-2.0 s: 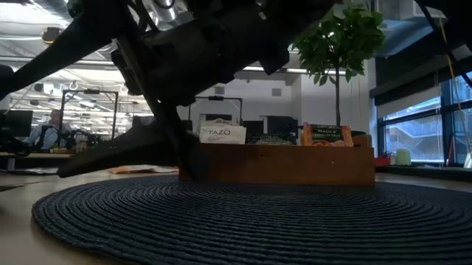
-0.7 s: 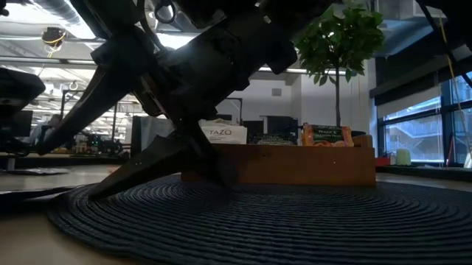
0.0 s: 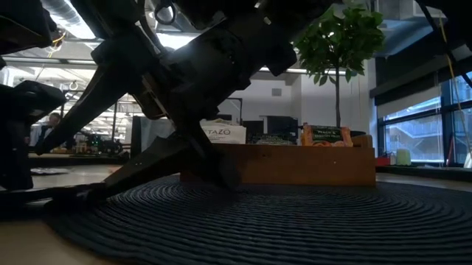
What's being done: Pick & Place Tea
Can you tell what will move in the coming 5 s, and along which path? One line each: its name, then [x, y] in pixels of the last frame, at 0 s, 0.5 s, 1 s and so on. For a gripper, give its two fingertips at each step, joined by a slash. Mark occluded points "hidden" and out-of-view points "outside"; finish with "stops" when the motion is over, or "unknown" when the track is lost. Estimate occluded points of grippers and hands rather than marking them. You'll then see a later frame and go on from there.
dark purple tea packet: [49, 193] [46, 189] [117, 137] [207, 73] [271, 72] [274, 102] [282, 125] [279, 134] [274, 138] [273, 156] [273, 156]
robot's left gripper: [26, 194]/outside [26, 194]/outside [22, 173]/outside [75, 91]/[61, 87] [135, 105]/[135, 103] [141, 112]/[143, 109] [141, 112]/[143, 109] [143, 110]/[146, 107] [144, 109]/[147, 106] [142, 111]/[145, 108] [55, 134]/[64, 137]
robot's right gripper: [43, 159]/[93, 204] [67, 180]/[83, 195] [77, 156]/[78, 157] [208, 46]/[208, 47] [268, 56]/[268, 56] [270, 87]/[270, 87] [276, 111]/[276, 111] [271, 119]/[271, 119] [268, 118]/[268, 119] [264, 115]/[263, 118] [239, 86]/[240, 92]

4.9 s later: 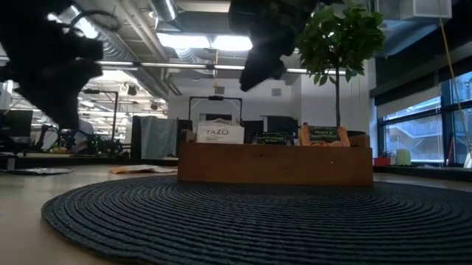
dark purple tea packet: [39, 172] [41, 172] [29, 180] [17, 188] [12, 194] [33, 194] [55, 194] [70, 193] [60, 191] [49, 169] [167, 85]
robot's left gripper: [68, 127]/[76, 129] [29, 170]/[43, 172] [17, 179]/[25, 180] outside outside outside [14, 204]/outside [58, 195]/[44, 190] [58, 194]/[43, 190] [48, 168]/[30, 158] [96, 81]/[87, 62]
robot's right gripper: [243, 86]/[244, 92] [239, 85]/[240, 91] [234, 81]/[236, 88] [164, 67]/[171, 79] [92, 103]/[109, 127] [48, 92]/[90, 154] [78, 146]/[121, 194] [92, 161]/[133, 202] [110, 179]/[129, 197] [93, 153]/[94, 155] [210, 60]/[210, 60]

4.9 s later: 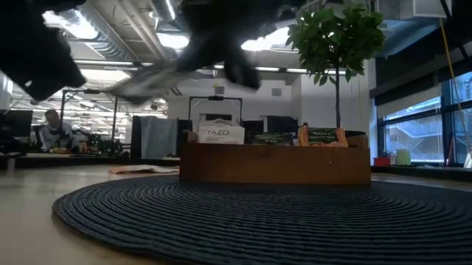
dark purple tea packet: [146, 82] [251, 97] [274, 131] [271, 138] [269, 142] [268, 146] stops
white and orange Tazo tea packet: [142, 169] [142, 169] [142, 169] [142, 169] [142, 169] [142, 169] [142, 169] [142, 169] [142, 169] [142, 169] [72, 177]
robot's left gripper: [85, 85]/[72, 66] [149, 89]/[150, 76] [164, 96]/[168, 85] [163, 98]/[167, 87] [162, 100]/[165, 89] [160, 101]/[163, 90] [159, 101]/[163, 91] [129, 145]/[136, 142] [114, 152]/[123, 153] [118, 166]/[126, 167] [90, 180]/[96, 182]
robot's right gripper: [176, 70]/[177, 71] [278, 70]/[278, 70] [289, 123]/[289, 123] [278, 124]/[277, 124] [277, 124]/[277, 124] [275, 133]/[275, 134] [276, 130]/[276, 132] [262, 68]/[262, 73] [256, 45]/[256, 53] [248, 40]/[249, 48] [237, 41]/[240, 50]

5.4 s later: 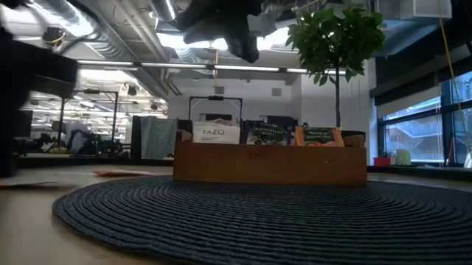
white and orange Tazo tea packet: [16, 184] [6, 196] [10, 201] [9, 202] [10, 204] [14, 208] [18, 213] [0, 225] [7, 218] [8, 215] [3, 218]
robot's right gripper: [181, 27]/[186, 40] [39, 1]/[71, 55] [16, 88]/[58, 139] [75, 161]/[120, 199] [80, 164]/[123, 199] [83, 165]/[124, 197] [84, 166]/[125, 198] [40, 113]/[83, 159] [27, 119]/[79, 169] outside/[47, 195] outside/[32, 172]

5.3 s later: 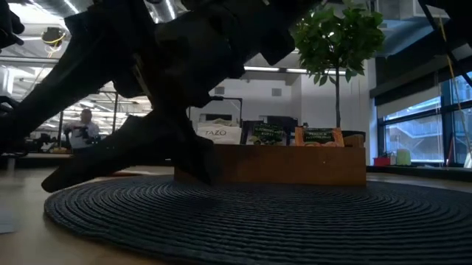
white and orange Tazo tea packet: [0, 220] [0, 221] [0, 222] [1, 220] [1, 219] [17, 206] [20, 201] [19, 199] [16, 199] [13, 199] [11, 199]
round dark woven placemat: [271, 218] [268, 218] [265, 219] [265, 219] [282, 213] [287, 210] stops
robot's left gripper: outside outside outside outside outside [25, 189]/outside [39, 195]/[28, 187] [44, 196]/[36, 190] [59, 197]/[59, 188] [60, 197]/[60, 188] [68, 143]/[48, 137]
robot's right gripper: outside/[46, 184] outside/[46, 185] outside/[11, 213] outside/[25, 228] [22, 185]/[69, 211] [39, 190]/[83, 215] [40, 186]/[87, 215] [30, 180]/[77, 208] [37, 183]/[81, 209] [65, 213]/[67, 214] [63, 214]/[64, 214]

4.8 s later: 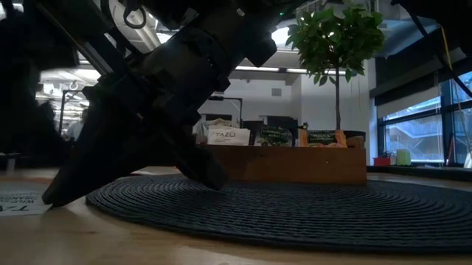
white and orange Tazo tea packet: [11, 199] [11, 199] [10, 199] [10, 199] [13, 200] [45, 177] [94, 138] [144, 99] [157, 69] [146, 46] [134, 23]
robot's left gripper: [74, 168]/[69, 161] [30, 183]/outside [22, 199]/outside [29, 212]/[7, 212] [11, 222]/outside [13, 221]/[2, 213] [17, 191]/outside [79, 48]/[64, 31] [120, 19]/outside [123, 20]/outside [123, 19]/outside
robot's right gripper: [63, 214]/[64, 214] [58, 211]/[61, 213] [23, 191]/[57, 212] outside/[52, 208] [26, 196]/[61, 218] [24, 200]/[56, 220] [26, 197]/[27, 198] [164, 89]/[164, 90] [208, 56]/[208, 56] [200, 36]/[200, 36] [172, 22]/[172, 23]

